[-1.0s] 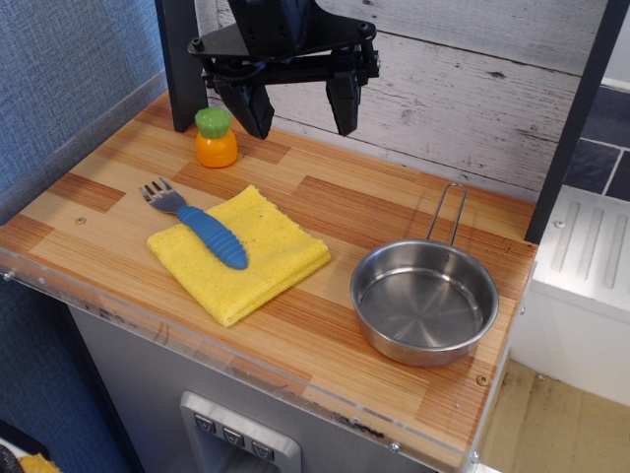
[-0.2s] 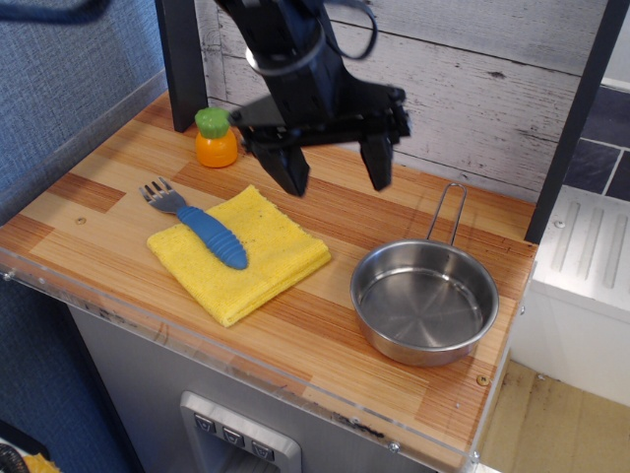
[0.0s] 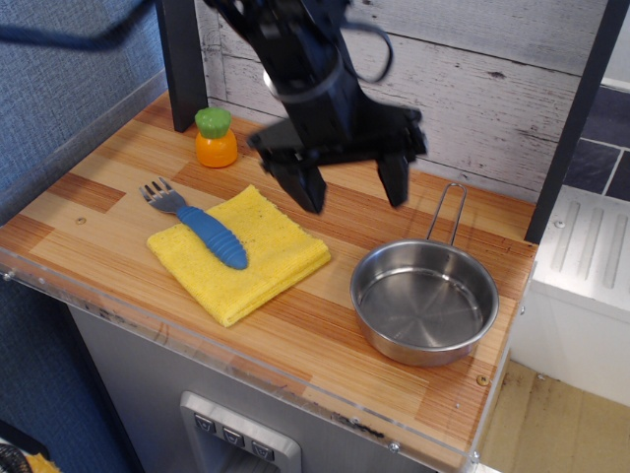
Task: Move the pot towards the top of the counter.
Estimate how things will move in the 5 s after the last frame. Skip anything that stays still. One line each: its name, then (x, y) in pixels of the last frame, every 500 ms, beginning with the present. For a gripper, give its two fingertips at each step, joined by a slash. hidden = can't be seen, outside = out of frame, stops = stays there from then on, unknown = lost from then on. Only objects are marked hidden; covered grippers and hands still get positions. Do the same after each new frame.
small steel pot: (424, 300) (424, 300) (424, 300) (428, 300) (449, 304) (449, 269) (450, 234) (406, 194) (381, 187) (383, 190) (388, 184)
black robot gripper: (316, 213)/(398, 206) (328, 260)/(407, 256) (334, 303)/(411, 300) (354, 315)/(406, 316) (374, 315)/(389, 314) (372, 295)/(387, 291) (370, 275)/(385, 267) (346, 249)/(358, 236) (341, 247)/(350, 231) (358, 251)/(364, 232) (369, 243)/(375, 225)

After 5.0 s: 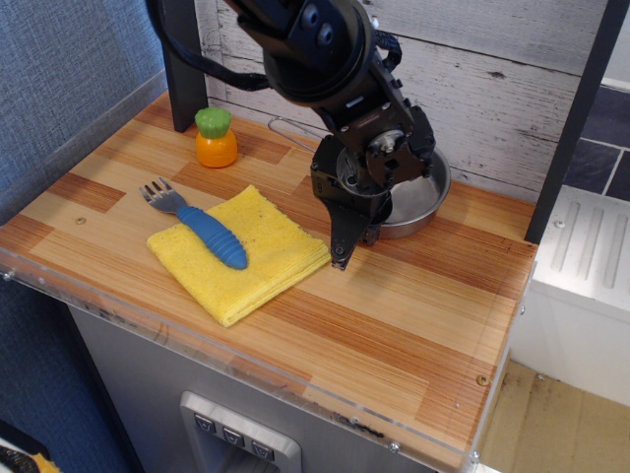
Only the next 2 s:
black robot gripper: (369, 243)/(375, 225) (369, 255)/(386, 212) (368, 264)/(395, 204) (367, 244)/(397, 184) (334, 198)/(367, 131)

